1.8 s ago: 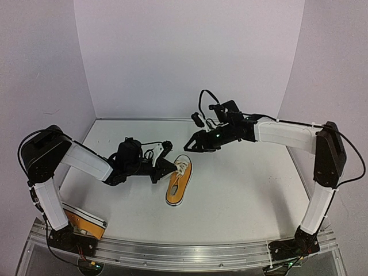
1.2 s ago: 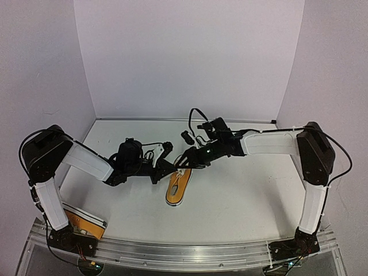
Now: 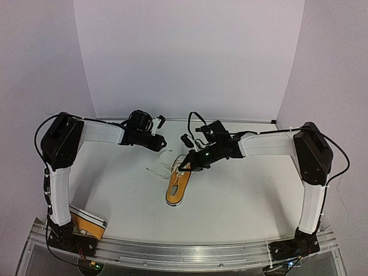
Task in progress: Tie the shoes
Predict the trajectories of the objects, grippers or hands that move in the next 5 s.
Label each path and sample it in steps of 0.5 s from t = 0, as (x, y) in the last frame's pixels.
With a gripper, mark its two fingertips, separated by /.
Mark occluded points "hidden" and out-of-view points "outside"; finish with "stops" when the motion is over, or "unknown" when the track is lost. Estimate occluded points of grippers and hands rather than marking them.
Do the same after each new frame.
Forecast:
white shoelace: (170, 168) (170, 168) (169, 168) (174, 170) (180, 177) (182, 179) (181, 179) stops
left gripper: (167, 143)/(166, 145) (161, 155)/(159, 156) (154, 150)/(154, 151) (164, 164)/(163, 166) (194, 194)/(193, 196) (200, 190)/(202, 198) (171, 165)/(178, 176) (160, 169)/(162, 173) (164, 173)/(163, 175) (168, 172)/(167, 174) (170, 172)/(169, 173)
right gripper: (178, 168)/(179, 170) (178, 168)/(179, 170) (179, 166)/(180, 168) (179, 163)/(179, 165) (179, 160)/(180, 163) (179, 160)/(179, 163) (171, 164)/(171, 166) (163, 172)/(164, 174) (171, 158)/(172, 159) (173, 159)/(174, 160) (172, 167)/(173, 168)

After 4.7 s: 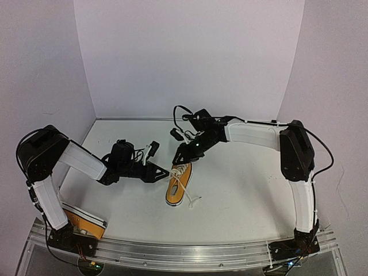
left gripper: (170, 172)/(169, 174) (169, 171)/(169, 173) (168, 172)/(168, 173) (166, 173)/(166, 175) (164, 171)/(165, 174) (165, 165)/(168, 175) (174, 176)/(173, 187) (177, 181)/(176, 192) (176, 184)/(175, 191) (174, 186)/(173, 188) (169, 179)/(168, 182)
right gripper: (173, 163)/(174, 164) (171, 168)/(173, 170) (173, 169)/(175, 170) (178, 167)/(179, 169) stops

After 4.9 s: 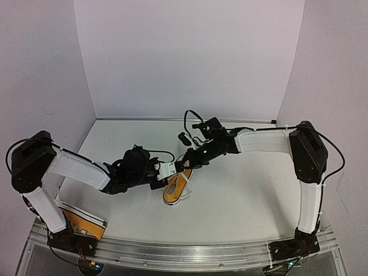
left gripper: (169, 180)/(168, 182) (169, 177)/(168, 179) (170, 174)/(170, 176) (173, 172)/(173, 173) (177, 169)/(176, 171) (178, 170)/(178, 171) stops
right gripper: (178, 167)/(179, 168) (178, 167)/(179, 168) (177, 167)/(178, 168) (177, 166)/(178, 168) (176, 166)/(177, 167) (177, 166)/(178, 168) (177, 167)/(178, 168) (177, 167)/(178, 168) (177, 167)/(178, 169) (183, 161)/(184, 163) (188, 160)/(189, 162)

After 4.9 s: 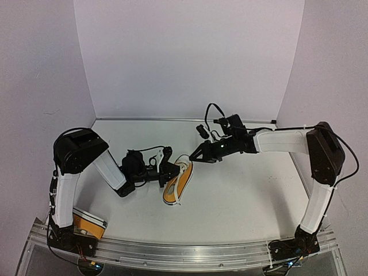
left gripper: (181, 168)/(180, 170) (181, 168)/(180, 170) (181, 169)/(180, 170) (181, 169)/(181, 171) (177, 167)/(179, 172) (167, 165)/(171, 173) (165, 164)/(168, 174) (170, 166)/(172, 172) (173, 170)/(173, 172) (168, 173)/(167, 174) (162, 173)/(161, 175)
right gripper: (189, 159)/(190, 160) (185, 165)/(186, 167) (182, 169)/(183, 171) (183, 169)/(184, 171) (182, 170)/(183, 172) (178, 172)/(179, 174) (175, 172)/(176, 174) (174, 172)/(175, 174) (175, 172)/(176, 174) (182, 172)/(184, 173) (188, 172)/(190, 174)

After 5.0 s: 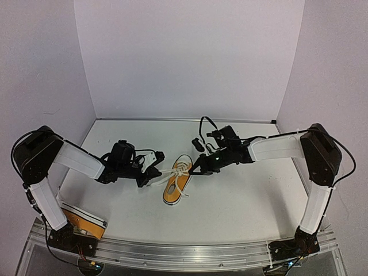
left gripper: (162, 173)/(162, 175) (160, 170)/(159, 172) (158, 168)/(157, 169) (156, 174)/(155, 175) (164, 183)/(164, 185) (167, 188)/(166, 191) (169, 179)/(168, 181) (174, 170)/(173, 172) stops
right gripper: (188, 172)/(189, 174) (194, 173)/(195, 175) (200, 175)/(202, 176) (202, 175)/(203, 177) (199, 173)/(200, 175) (199, 176)/(200, 178) (201, 179)/(201, 181) (201, 178)/(202, 180) (199, 170)/(200, 172) (199, 175)/(200, 177) (196, 176)/(197, 177)

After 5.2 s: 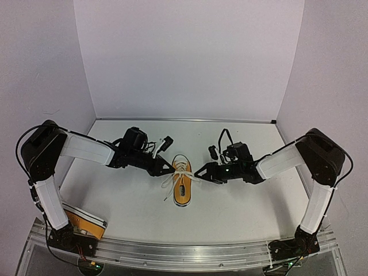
left gripper: (176, 170)/(175, 171) (176, 170)/(175, 171) (175, 170)/(175, 171) (171, 161)/(171, 162) (162, 151)/(161, 154) (155, 146)/(155, 148) (155, 151)/(154, 153) (157, 165)/(157, 167) (159, 178)/(159, 181) (166, 184)/(165, 187) (172, 184)/(171, 186)
right gripper: (194, 174)/(195, 176) (193, 175)/(194, 177) (193, 174)/(194, 176) (193, 173)/(194, 174) (193, 172)/(193, 174) (189, 171)/(190, 173) (186, 174)/(187, 176) (187, 173)/(188, 175) stops

